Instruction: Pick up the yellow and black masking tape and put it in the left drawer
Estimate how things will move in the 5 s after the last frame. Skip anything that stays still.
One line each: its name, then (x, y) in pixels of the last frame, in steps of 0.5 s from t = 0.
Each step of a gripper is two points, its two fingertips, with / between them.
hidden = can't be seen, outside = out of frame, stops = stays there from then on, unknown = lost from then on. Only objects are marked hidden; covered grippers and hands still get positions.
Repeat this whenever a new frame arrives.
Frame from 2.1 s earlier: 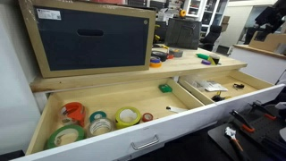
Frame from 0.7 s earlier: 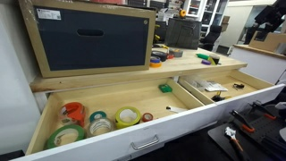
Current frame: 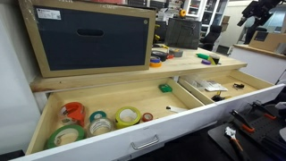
gripper: (248, 32)/(239, 26) (242, 34)/(232, 29) (237, 36)/(226, 32) (235, 40)/(224, 36) (233, 43)/(222, 40) (233, 44)/(221, 40) (234, 54)/(221, 52) (236, 56)/(223, 54) (233, 57)/(220, 54) (226, 58)/(214, 56) (221, 61)/(215, 60)

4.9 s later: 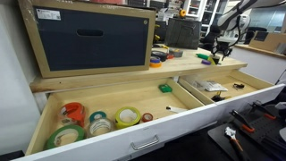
yellow and black tape roll: (214, 60) (214, 59) (213, 54) (209, 49) (203, 49) (200, 55) (199, 60) (195, 63) (186, 66) (178, 75) (172, 84)
gripper: (222, 60)/(214, 59) (219, 61)/(217, 60) (219, 54)/(218, 54) (218, 46)/(217, 46) (208, 50)/(207, 50) (205, 55)/(205, 55) (210, 61)/(209, 61) (210, 61)/(209, 61) (193, 66)/(192, 66) (175, 74)/(174, 74) (178, 81)/(177, 81)

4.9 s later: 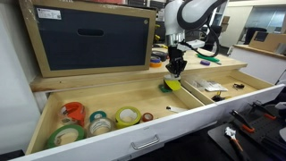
yellow and black tape roll: (172, 83) (173, 88) (175, 93) (168, 99) (167, 102) (169, 102) (169, 103) (168, 103) (168, 108) stops
gripper: (178, 80)/(177, 80) (179, 89)/(178, 89) (179, 90)/(178, 90) (171, 92)/(171, 92) (171, 99)/(170, 100) (176, 98)/(176, 99) (174, 98)/(173, 99) (174, 101)/(173, 101) (174, 107)/(173, 107) (176, 108)/(170, 110) (179, 98)/(166, 101)

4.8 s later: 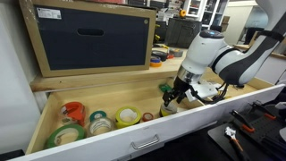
gripper: (177, 103)/(166, 105) (187, 97)/(173, 100) (199, 87)/(185, 87) (208, 75)/(194, 73) (215, 60)/(203, 60) (219, 49)/(211, 49) (225, 44)/(216, 43) (225, 45)/(216, 44) (228, 46)/(218, 46) (224, 42)/(214, 41) (218, 33)/(208, 31)

